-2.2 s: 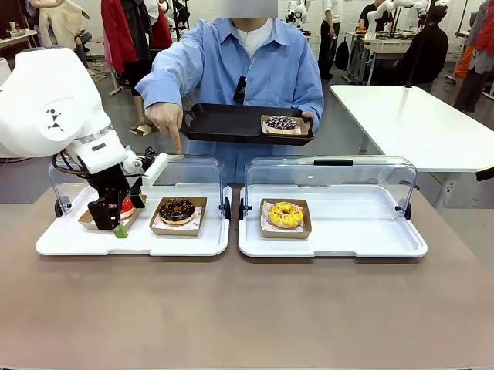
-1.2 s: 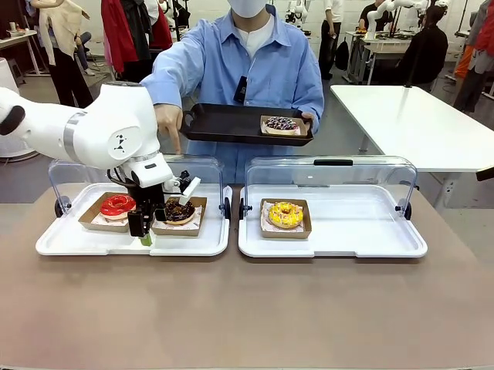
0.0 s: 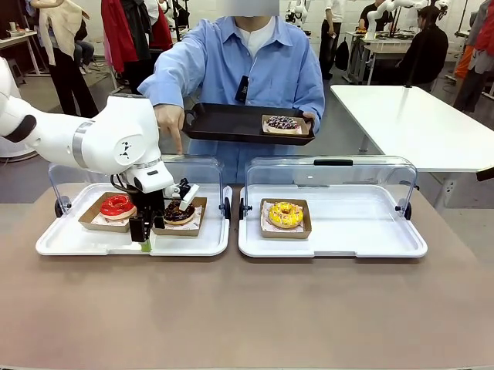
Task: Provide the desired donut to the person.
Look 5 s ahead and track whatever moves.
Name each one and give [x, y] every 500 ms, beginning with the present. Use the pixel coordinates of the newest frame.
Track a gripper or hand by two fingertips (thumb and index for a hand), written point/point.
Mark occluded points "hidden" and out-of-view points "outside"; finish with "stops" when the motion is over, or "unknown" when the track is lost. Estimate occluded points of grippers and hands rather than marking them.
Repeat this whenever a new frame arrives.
chocolate donut in cardboard box: [178, 215] [178, 215] [177, 218] [179, 222] [173, 231] [166, 242] [158, 212] [151, 167] [150, 157] stops
black serving tray: [249, 124] [249, 125] [249, 125] [249, 124] [249, 125] [250, 127] [249, 128] [248, 126] [246, 126] [242, 129] [237, 140]
white-and-pink sprinkled dark donut in cardboard box: [284, 125] [284, 126] [284, 126] [283, 126] [284, 127] [287, 129] [285, 129] [284, 126] [282, 125] [282, 129] [283, 143]
human hand on the left: [181, 128]/[181, 154] [181, 129]/[181, 155] [181, 130]/[181, 156] [181, 130]/[181, 156] [182, 123]/[181, 146] [183, 114]/[181, 134] [192, 114]/[188, 128] [194, 114]/[188, 127] [192, 114]/[186, 127] [184, 117]/[178, 130] [174, 124]/[165, 137]
human hand on the right: [303, 113]/[308, 127] [303, 114]/[308, 128] [303, 114]/[308, 128] [303, 113]/[307, 127] [304, 115]/[309, 128] [305, 117]/[311, 130] [304, 117]/[310, 130] [303, 114]/[309, 127] [301, 113]/[308, 126] [302, 114]/[309, 129] [306, 123]/[314, 140]
robot's left gripper: [147, 249]/[160, 228] [153, 242]/[158, 235] [154, 240]/[156, 237] [155, 238]/[156, 238] [155, 237]/[155, 236] [136, 252]/[137, 251] [123, 237]/[124, 236] [113, 171]/[113, 170] stops

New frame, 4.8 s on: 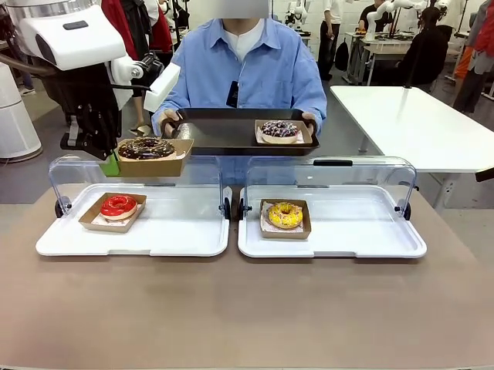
chocolate donut in cardboard box: [150, 156] [150, 156] [162, 132] [176, 119] [184, 123] [186, 133] [184, 134] [181, 136] [192, 132] [203, 127] [234, 122]
black serving tray: [239, 132] [235, 143] [233, 144] [232, 141] [231, 138] [231, 139] [230, 139] [228, 140] [238, 136] [247, 131] [272, 125]
white-and-pink sprinkled dark donut in cardboard box: [282, 133] [282, 147] [281, 146] [280, 142] [279, 140] [279, 140] [278, 140] [276, 141] [283, 135] [290, 129] [312, 121]
human hand on the left: [178, 119]/[171, 133] [171, 126]/[162, 139] [168, 128]/[159, 141] [167, 126]/[158, 141] [165, 123]/[157, 139] [165, 123]/[157, 139] [164, 123]/[156, 139] [162, 125]/[153, 140] [170, 121]/[164, 136] [179, 117]/[175, 133] [207, 114]/[208, 129]
human hand on the right: [303, 115]/[310, 131] [305, 126]/[313, 143] [303, 126]/[313, 143] [303, 124]/[312, 140] [302, 122]/[311, 137] [301, 122]/[311, 138] [300, 122]/[310, 138] [297, 123]/[307, 139] [301, 119]/[311, 133] [305, 116]/[316, 128] [318, 110]/[327, 119]
robot's left gripper: [113, 170]/[114, 170] [113, 170]/[114, 170] [128, 150]/[129, 150] [158, 119]/[158, 119] [161, 130]/[161, 130] [162, 142]/[167, 133] [162, 140]/[169, 129] [159, 138]/[171, 121] [159, 137]/[172, 120] [142, 135]/[163, 116] [63, 164]/[93, 135]

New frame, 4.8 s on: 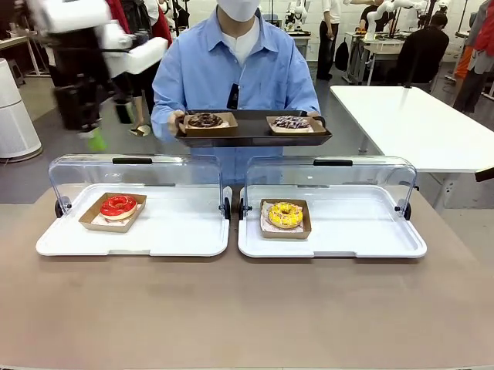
chocolate donut in cardboard box: [209, 124] [270, 120] [327, 117] [380, 117] [408, 123] [423, 131] [432, 138] stops
black serving tray: [252, 128] [301, 120] [339, 114] [371, 111] [394, 117] [408, 125] [416, 131] stops
white-and-pink sprinkled dark donut in cardboard box: [294, 125] [340, 115] [364, 105] [378, 99] [393, 106] [406, 114] [416, 119] stops
human hand on the left: [184, 114]/[182, 131] [243, 113]/[248, 127] [303, 115]/[311, 125] [364, 121]/[372, 127] [399, 130]/[404, 136] [415, 138]/[420, 143] [426, 143]/[431, 150] [430, 145]/[434, 152] stops
human hand on the right: [308, 114]/[318, 125] [332, 103]/[341, 111] [344, 96]/[349, 102] [350, 92]/[352, 98] [365, 99]/[369, 104] [378, 107]/[378, 112] [389, 112]/[387, 117] stops
robot's left gripper: [97, 150]/[124, 125] [38, 175]/[70, 143] [38, 176]/[70, 144] [39, 176]/[70, 144] [39, 176]/[70, 144] [39, 176]/[70, 144] [39, 176]/[70, 144] [22, 151]/[55, 119] outside/[10, 126] outside/[21, 133] outside/[23, 135]

